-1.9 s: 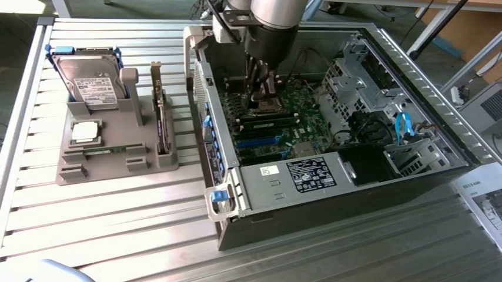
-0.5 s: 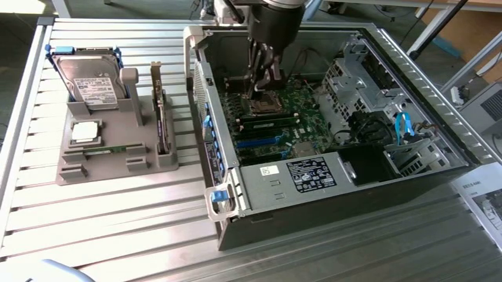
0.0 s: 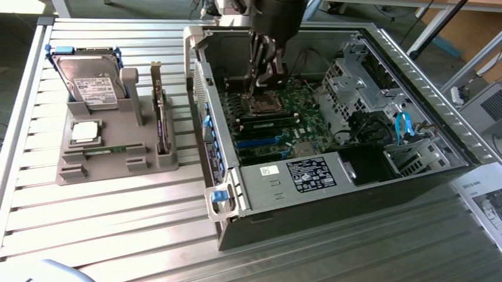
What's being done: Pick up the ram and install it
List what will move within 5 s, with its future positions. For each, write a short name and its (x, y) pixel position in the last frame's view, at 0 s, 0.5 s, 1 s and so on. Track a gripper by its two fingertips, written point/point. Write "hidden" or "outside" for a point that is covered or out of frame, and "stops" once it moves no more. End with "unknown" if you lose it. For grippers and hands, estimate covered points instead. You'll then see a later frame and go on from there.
robot gripper: (251, 94)/(256, 95) (252, 93)/(256, 94) (257, 92)/(262, 93) (265, 92)/(270, 92) (273, 92)/(278, 92) (279, 91)/(284, 92) (284, 91)/(289, 92) stops

